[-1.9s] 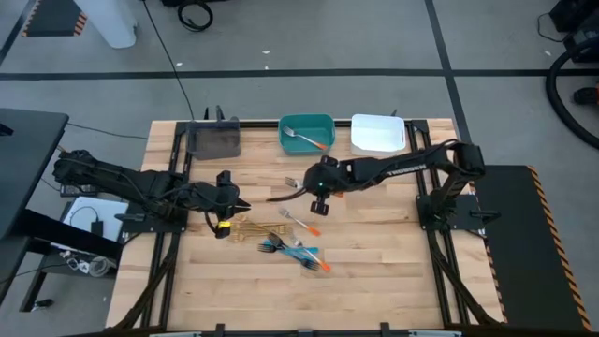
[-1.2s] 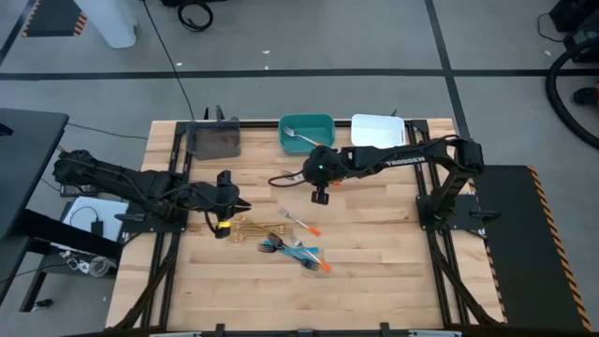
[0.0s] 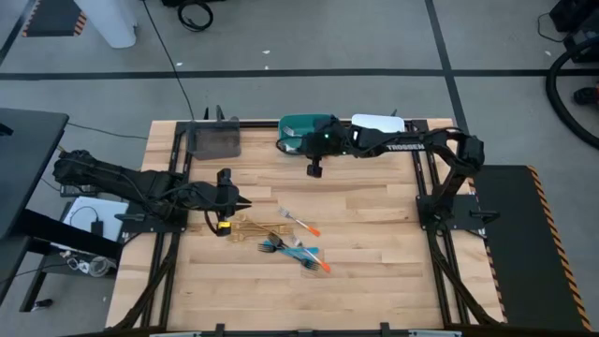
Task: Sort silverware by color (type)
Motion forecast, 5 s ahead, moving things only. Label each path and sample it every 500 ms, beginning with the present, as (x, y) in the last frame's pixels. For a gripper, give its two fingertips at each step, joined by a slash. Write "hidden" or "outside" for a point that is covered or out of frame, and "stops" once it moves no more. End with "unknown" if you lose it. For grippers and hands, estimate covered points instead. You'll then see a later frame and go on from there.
orange-handled fork: (313, 151) (312, 136) (311, 124) (310, 120) (310, 120) (310, 121) (311, 119) (312, 121) (313, 124) stops
robot's right gripper: (297, 151)/(297, 150) (294, 133)/(295, 133) (297, 119)/(297, 118) (296, 120)/(296, 119) (297, 120)/(297, 119) (295, 121)/(296, 120) (300, 118)/(301, 117) (300, 118)/(301, 117) (304, 122)/(304, 122) (309, 125)/(309, 124) (310, 125)/(310, 124)

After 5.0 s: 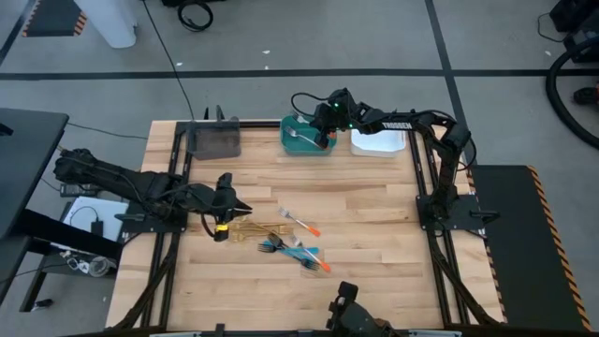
orange-handled fork: (316, 127) (314, 134) (314, 134) (314, 135) (314, 134) (315, 134) (314, 134) (310, 134) (305, 130) (300, 126) (300, 130)
robot's right gripper: (310, 125)/(310, 124) (311, 132)/(311, 132) (311, 133)/(311, 132) (310, 132)/(311, 129) (311, 136)/(314, 129) (316, 134)/(317, 129) (316, 134)/(317, 132) (308, 132)/(309, 131) (304, 130)/(305, 128) (296, 127)/(297, 126) (297, 130)/(298, 128)

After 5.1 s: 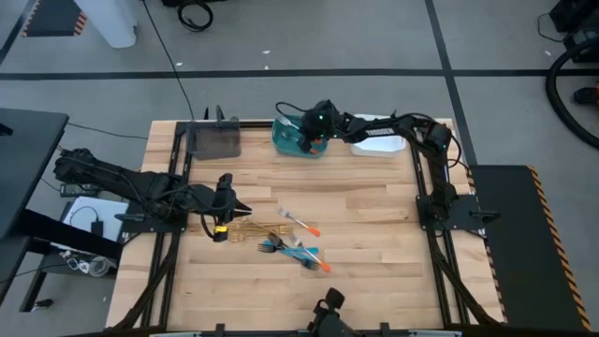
robot's right gripper: (298, 131)/(299, 129) (299, 135)/(302, 132) (293, 133)/(296, 129) (290, 142)/(293, 138) (287, 150)/(289, 145) (284, 159)/(286, 154) (284, 175)/(286, 169) (288, 200)/(289, 194) (291, 222)/(291, 215) (293, 237)/(293, 230) (293, 237)/(294, 230)

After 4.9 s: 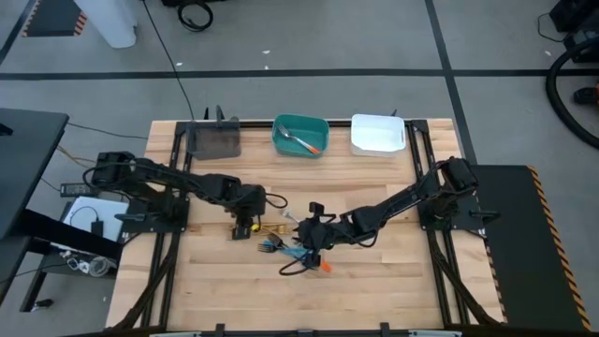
gold fork: (257, 226) (257, 226) (255, 225) (253, 225) (251, 224) (248, 215) (246, 200) (239, 183) (233, 165) (226, 150) (219, 137)
robot's left gripper: (253, 217)/(253, 224) (252, 219)/(252, 226) (251, 219)/(251, 224) (251, 221)/(251, 222) (251, 220)/(251, 221) (249, 214)/(249, 215) (241, 204)/(241, 205) (236, 188)/(236, 189) (228, 162)/(228, 163) (217, 146)/(217, 146) (217, 135)/(218, 136)

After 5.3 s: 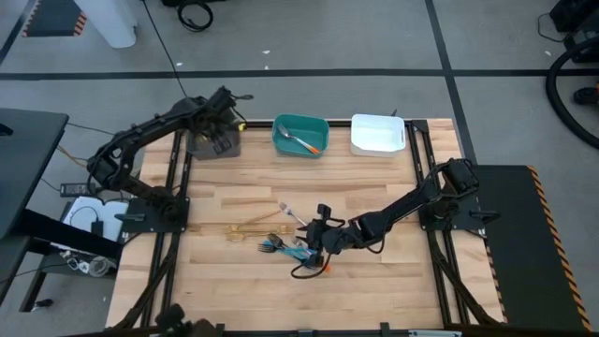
gold fork: (214, 131) (210, 130) (210, 134) (210, 136) (210, 138) (211, 140) (212, 143) stops
robot's left gripper: (214, 132)/(215, 132) (213, 128)/(213, 128) (208, 131)/(209, 132) (207, 136)/(207, 136) (209, 137)/(209, 137) (209, 139)/(209, 140) (207, 144)/(208, 144) (208, 142)/(209, 145) (208, 132)/(211, 137) (207, 128)/(211, 133) (222, 128)/(225, 134)

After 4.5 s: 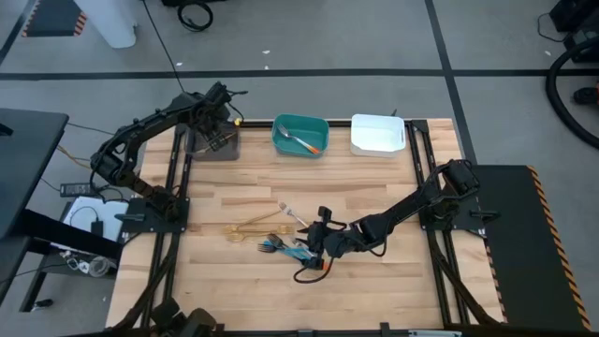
gold fork: (255, 220) (255, 220) (255, 220) (255, 220) (255, 220) (255, 220) (255, 219) (254, 219) (253, 215) (253, 206) (252, 196)
robot's left gripper: (207, 128)/(211, 133) (222, 128)/(225, 134) (241, 158)/(242, 164) (250, 191)/(251, 197) (245, 211)/(247, 216) (243, 220)/(245, 225) (243, 223)/(244, 226) (242, 225)/(242, 225) (244, 220)/(244, 220) (245, 208)/(245, 208) (245, 196)/(245, 196)

